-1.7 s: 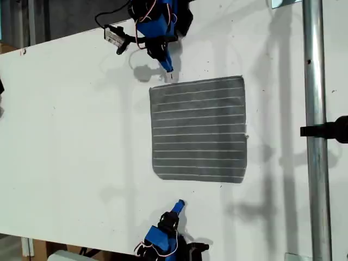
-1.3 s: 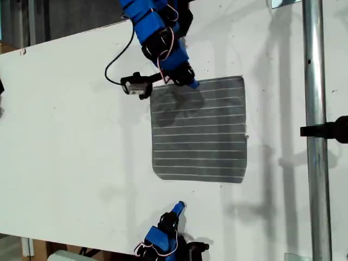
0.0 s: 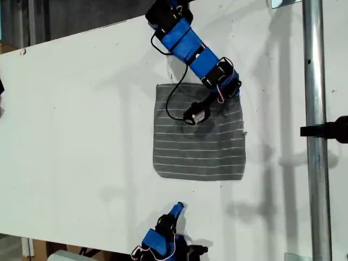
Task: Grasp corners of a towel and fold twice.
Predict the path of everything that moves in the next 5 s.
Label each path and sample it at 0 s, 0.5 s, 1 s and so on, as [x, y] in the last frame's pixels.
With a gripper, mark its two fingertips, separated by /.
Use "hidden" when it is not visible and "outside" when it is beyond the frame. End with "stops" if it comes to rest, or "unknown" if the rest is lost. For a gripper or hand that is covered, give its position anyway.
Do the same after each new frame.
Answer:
gray striped towel: [198, 133] [198, 133] [198, 133] [196, 132] [190, 133] [183, 134] [176, 135] [178, 135] [181, 136] [182, 140] [181, 133]
robot's left gripper: [182, 202]/[182, 202] [209, 187]/[207, 188] [227, 175]/[212, 182] [231, 172]/[230, 173] [226, 181]/[226, 181] [179, 168]/[179, 169] [169, 173]/[169, 173] [184, 178]/[177, 186] [182, 208]/[174, 220] [191, 217]/[187, 228] [190, 216]/[188, 223]
robot's right gripper: [225, 87]/[226, 87] [225, 90]/[226, 91] [226, 91]/[226, 91] [226, 92]/[226, 92] [232, 95]/[233, 95] [177, 92]/[178, 93] [169, 94]/[169, 95] [178, 84]/[182, 95] [174, 64]/[172, 80] [173, 103]/[170, 118] [172, 90]/[172, 91]

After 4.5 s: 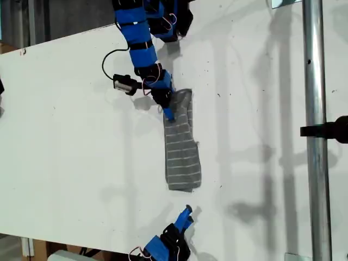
gray striped towel: [182, 141] [181, 133] [181, 133] [181, 138] [181, 143] [180, 150] [180, 144] [182, 118] [182, 130] [182, 136] [182, 138]
robot's left gripper: [191, 216]/[187, 229] [191, 217]/[188, 223] [190, 216]/[187, 222] [193, 218]/[190, 224] [194, 220]/[190, 225] [193, 219]/[190, 224] [194, 219]/[191, 225] [194, 219]/[190, 224] [194, 219]/[190, 223] [194, 218]/[191, 223] [195, 208]/[193, 215]
robot's right gripper: [173, 100]/[170, 115] [171, 91]/[171, 92] [178, 81]/[177, 92] [185, 106]/[183, 114] [184, 83]/[181, 99] [183, 91]/[182, 106] [182, 105]/[182, 106] [176, 81]/[176, 81] [177, 136]/[177, 136] [155, 149]/[154, 157] [173, 90]/[173, 90]

